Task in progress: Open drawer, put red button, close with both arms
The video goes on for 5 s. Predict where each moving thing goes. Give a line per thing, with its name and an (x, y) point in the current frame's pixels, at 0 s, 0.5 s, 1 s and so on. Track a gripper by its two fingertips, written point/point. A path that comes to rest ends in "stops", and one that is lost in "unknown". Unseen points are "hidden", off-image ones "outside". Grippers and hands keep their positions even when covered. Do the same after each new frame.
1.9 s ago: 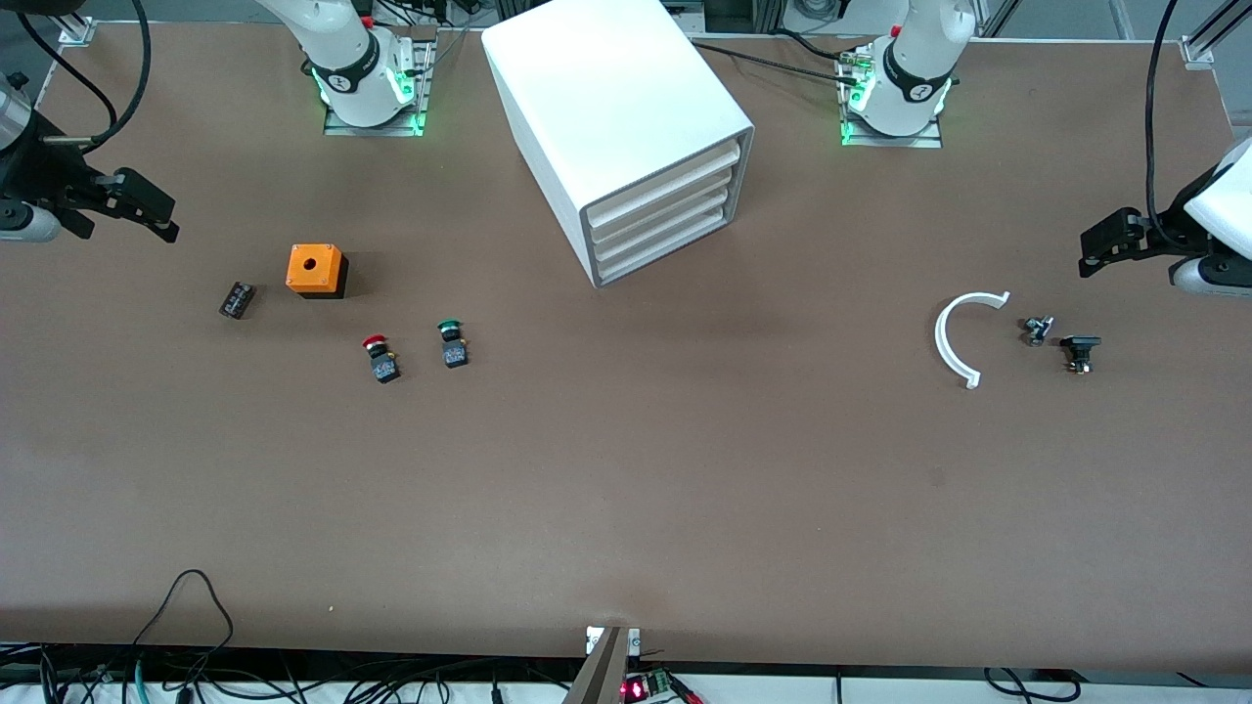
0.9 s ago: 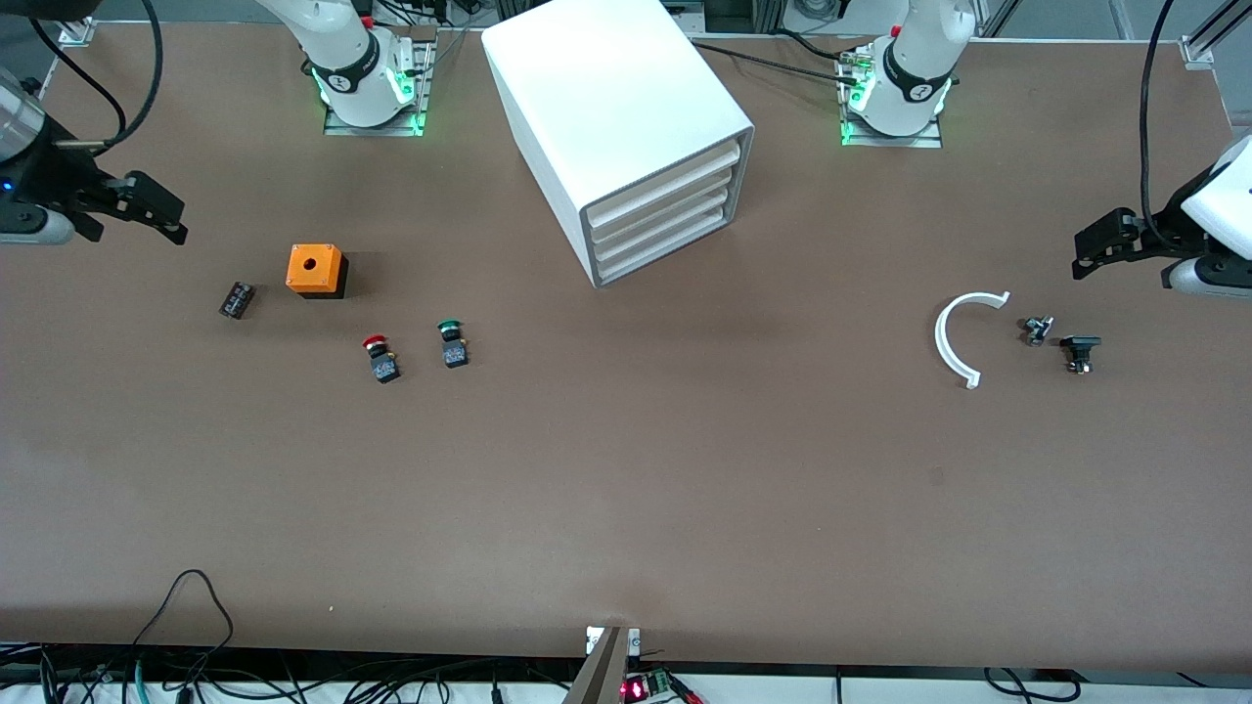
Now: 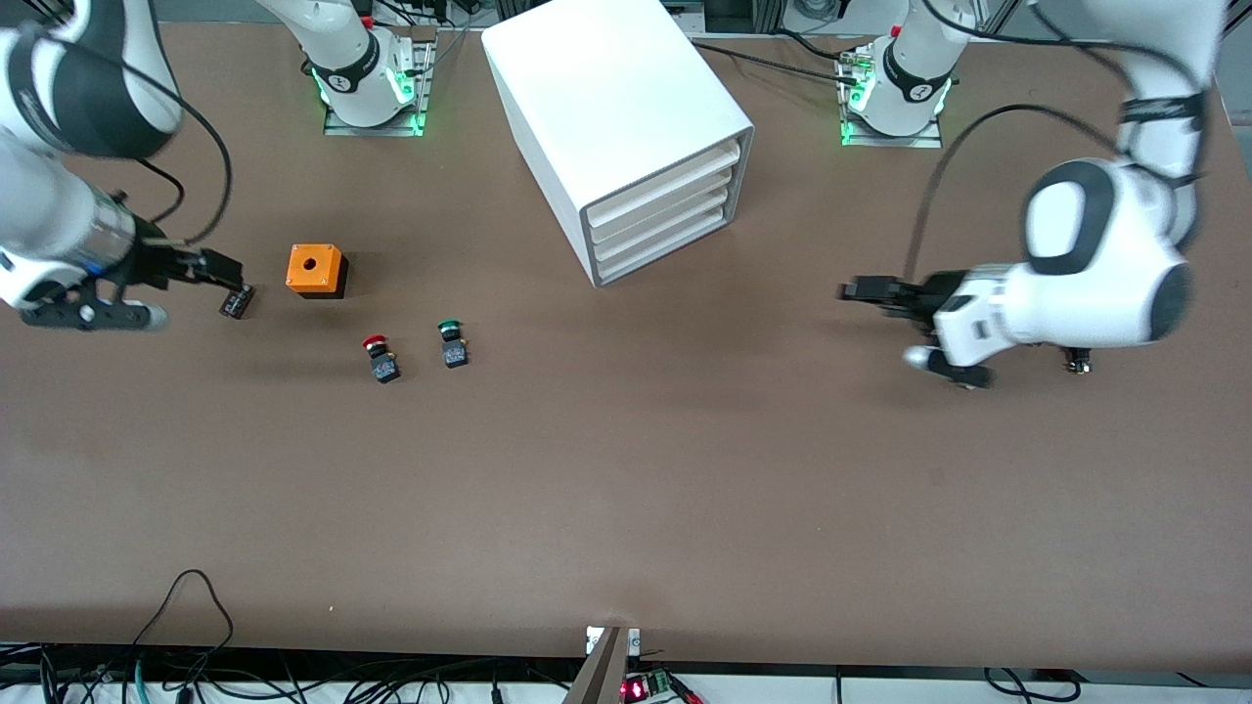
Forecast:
red push button: (381, 358) (381, 358) (381, 358) (381, 358) (381, 358) (381, 358) (381, 359) (389, 362) (461, 339) (533, 316) (602, 276)
white cabinet drawer: (632, 153) (632, 153) (632, 153) (632, 153) (643, 169) (686, 234) (692, 246) stops
robot's left gripper: (844, 293)/(887, 309) (719, 239)/(748, 254) (678, 208)/(703, 226) (664, 193)/(685, 208) (677, 209)/(683, 214) (730, 277)/(734, 280) (772, 313)/(793, 326) (910, 334)/(946, 354) (1074, 276)/(1143, 290) (1092, 256)/(1167, 254) (1090, 257)/(1163, 244)
robot's right gripper: (166, 282)/(234, 284) (230, 324)/(293, 323) (298, 349)/(355, 343) (341, 361)/(393, 349) (355, 378)/(404, 364) (365, 378)/(401, 368) (373, 383)/(394, 376) (366, 396)/(390, 388) (435, 396)/(461, 381) (573, 328)/(591, 304) (652, 283)/(656, 258)

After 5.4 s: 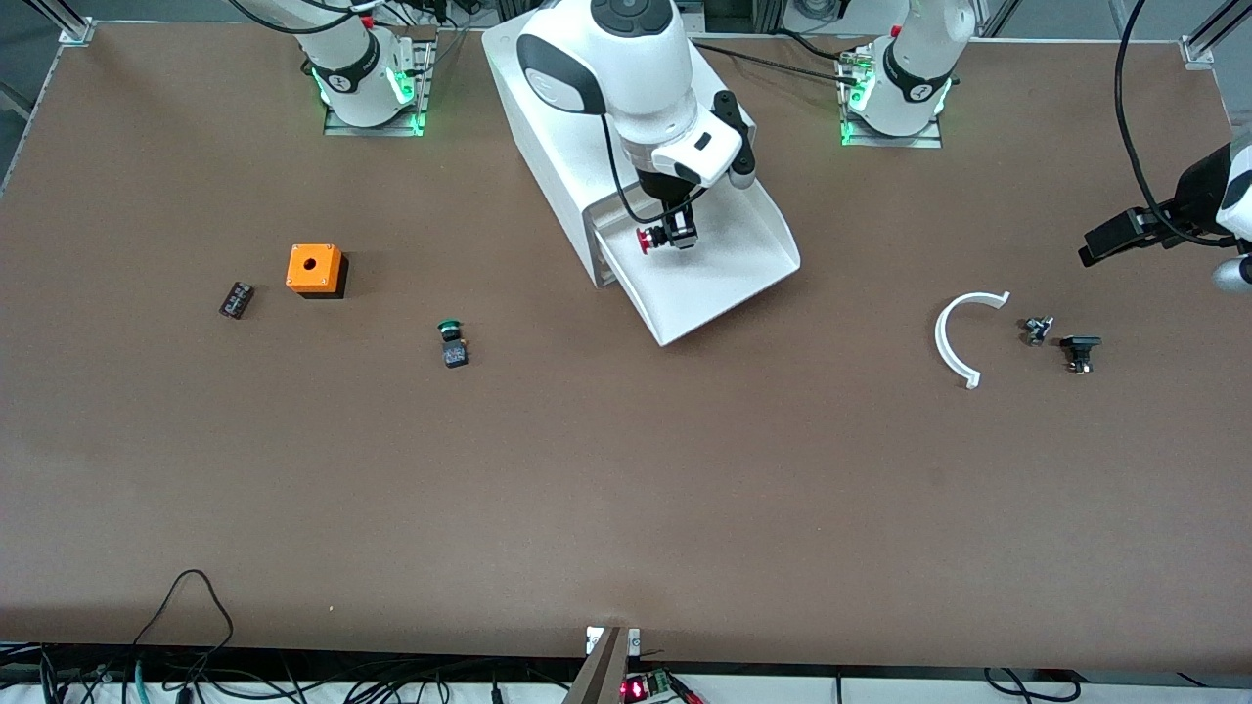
red push button: (663, 237) (675, 239) (681, 248) (685, 252) (685, 252) hidden hidden hidden hidden hidden hidden
white cabinet drawer: (692, 246) (692, 246) (692, 246) (692, 246) (692, 246) (681, 229) (660, 197) (639, 166) (632, 153) stops
robot's left gripper: (1085, 258)/(1158, 243) (1085, 259)/(1158, 243) (1083, 260)/(1156, 244) (1079, 271)/(1151, 256) (899, 347)/(959, 328) (759, 366)/(808, 345) (706, 302)/(756, 291) (674, 243)/(725, 240) (668, 240)/(720, 238) (823, 348)/(879, 337) (1026, 287)/(1099, 284)
robot's right gripper: (685, 247)/(681, 224) (694, 247)/(688, 225) (703, 255)/(695, 234) (720, 264)/(705, 215) (645, 278)/(661, 220) (440, 375)/(511, 345) (288, 365)/(365, 367) (147, 334)/(232, 344) (89, 295)/(168, 301) (102, 269)/(180, 274) (103, 264)/(181, 268)

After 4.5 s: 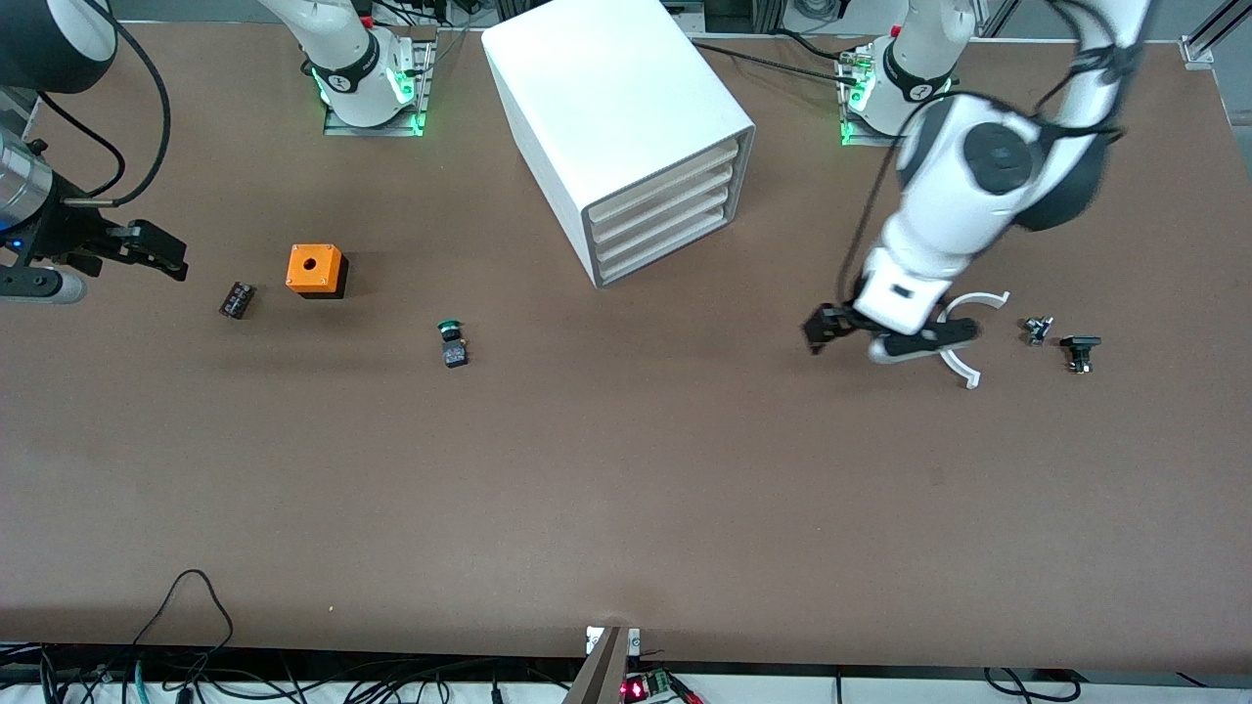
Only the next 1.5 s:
robot's left gripper: (810, 347)/(865, 336) (1015, 291)/(1087, 288) (1058, 260)/(1135, 258) (1059, 252)/(1137, 250)

